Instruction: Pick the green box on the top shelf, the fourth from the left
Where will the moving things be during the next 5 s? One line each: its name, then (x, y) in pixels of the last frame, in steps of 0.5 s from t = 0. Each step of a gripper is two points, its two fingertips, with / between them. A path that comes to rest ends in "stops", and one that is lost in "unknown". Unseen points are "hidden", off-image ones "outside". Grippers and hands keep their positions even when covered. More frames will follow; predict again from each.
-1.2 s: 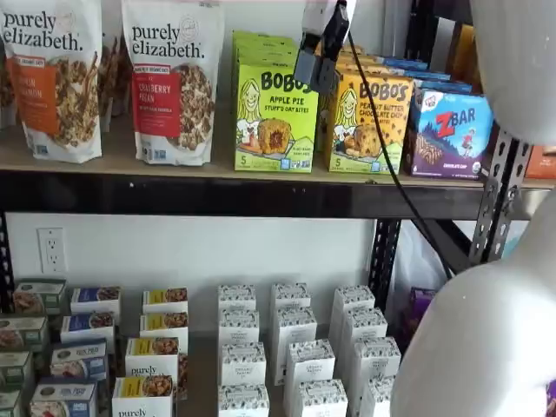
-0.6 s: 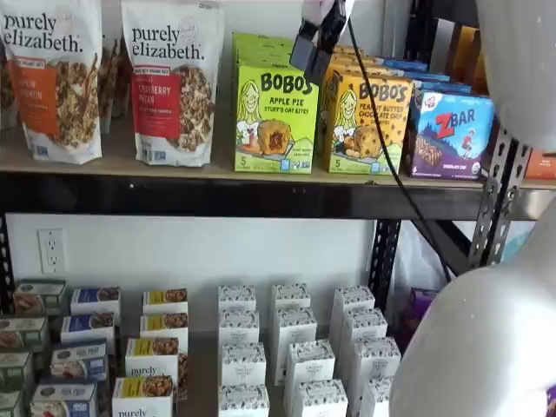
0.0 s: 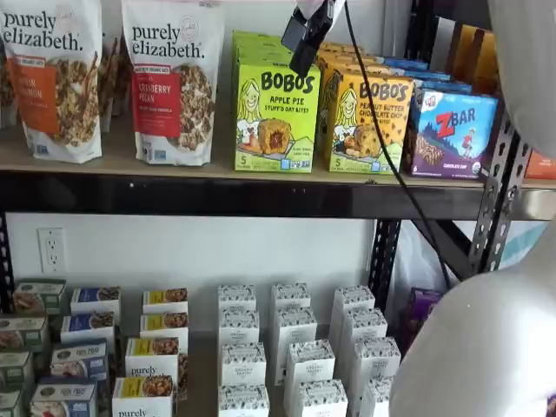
robot gripper: (298, 73)/(288, 46) (296, 77)/(287, 51) (295, 82)/(286, 56) (297, 87)/(286, 62) (299, 94)/(289, 68) (300, 101)/(290, 75) (297, 107)/(289, 81) (295, 107)/(288, 85) (293, 107)/(288, 88) (292, 107)/(288, 90) (290, 106)/(288, 93)

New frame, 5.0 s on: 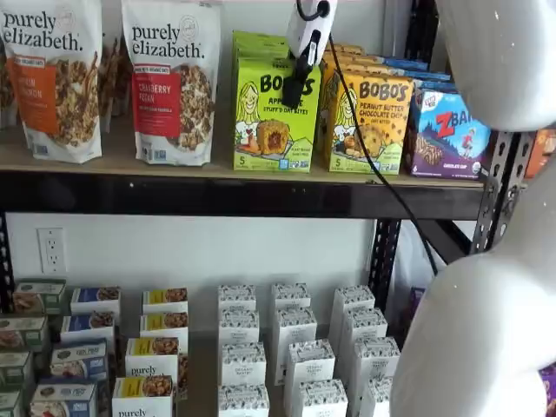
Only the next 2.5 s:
green Bobo's apple pie box: (276, 115) (276, 113) (278, 109) (286, 109) (297, 112) (308, 115)
robot gripper: (290, 106)/(288, 93) (290, 104)/(288, 91) (292, 100)/(290, 87) (301, 99)/(298, 86) (312, 101)/(309, 88) (324, 103)/(320, 90)

